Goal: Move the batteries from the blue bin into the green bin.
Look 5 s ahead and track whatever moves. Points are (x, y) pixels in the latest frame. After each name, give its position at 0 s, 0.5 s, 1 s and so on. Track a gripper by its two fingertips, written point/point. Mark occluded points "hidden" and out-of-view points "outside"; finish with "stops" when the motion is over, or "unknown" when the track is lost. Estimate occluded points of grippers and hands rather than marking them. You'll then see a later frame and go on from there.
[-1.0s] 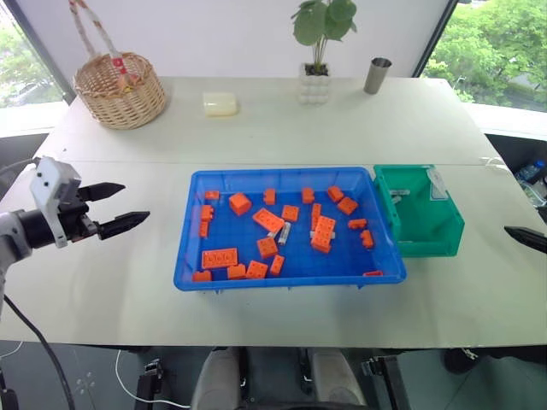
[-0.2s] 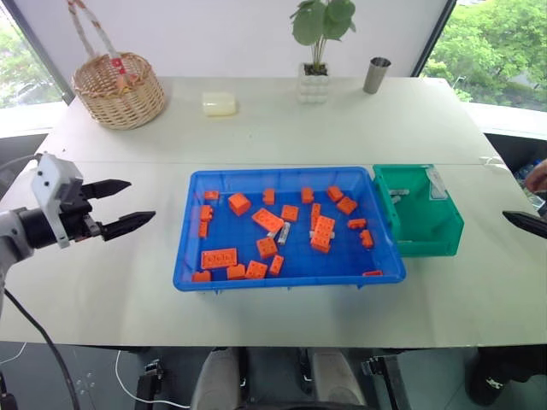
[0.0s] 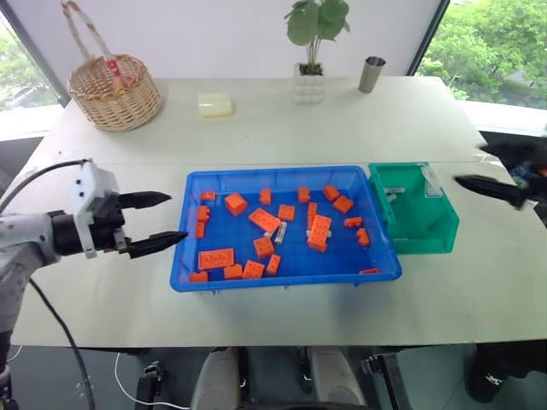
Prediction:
grey battery: (274, 229) (274, 229) (274, 229) (274, 229) (274, 229) (271, 227) (272, 223) (337, 199) (418, 203) (410, 231) (412, 233)
grey battery: (284, 232) (284, 232) (284, 232) (284, 232) (284, 232) (283, 231) (291, 226) (297, 229) (296, 229) (299, 222) (309, 205)
long orange brick: (268, 220) (268, 220) (268, 220) (242, 212) (225, 238) stops
left gripper: (172, 197)/(189, 233) (202, 200)/(214, 242) (209, 200)/(220, 242) (215, 201)/(227, 243) (217, 197)/(229, 239) (221, 197)/(233, 240) (222, 195)/(234, 237) (226, 194)/(237, 237) (232, 195)/(242, 236) (235, 190)/(245, 232) (234, 190)/(244, 231)
right gripper: (453, 179)/(479, 148) (279, 213)/(295, 182) (260, 232)/(272, 208) (242, 220)/(249, 202) (238, 227)/(244, 202) (274, 232)/(278, 216) (276, 231)/(276, 217) (325, 205)/(333, 196) (370, 194)/(384, 180) (311, 198)/(328, 177) (315, 194)/(328, 179)

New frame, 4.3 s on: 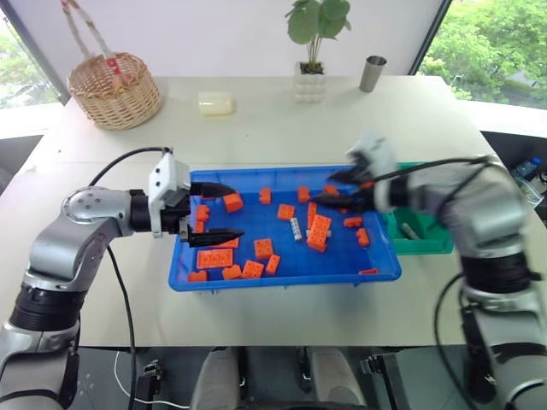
grey battery: (409, 231) (411, 232) (414, 234) (418, 236) (421, 233) (422, 231) (422, 231) hidden hidden (422, 231) hidden
grey battery: (296, 229) (305, 212) (314, 195) (360, 169) (387, 208) hidden (398, 220) (398, 220) hidden hidden hidden
long orange brick: (322, 232) (325, 235) (328, 237) (330, 239) (330, 239) (330, 239) (328, 237) (291, 214) (261, 225) (244, 232) (245, 232)
right gripper: (309, 199)/(328, 177) (313, 195)/(328, 178) (317, 192)/(328, 179) (358, 176)/(366, 168) (373, 192)/(381, 165) (354, 237)/(344, 198) (333, 247)/(321, 221) (292, 222)/(286, 203) (319, 237)/(319, 207) (334, 246)/(338, 216) (330, 246)/(335, 228)

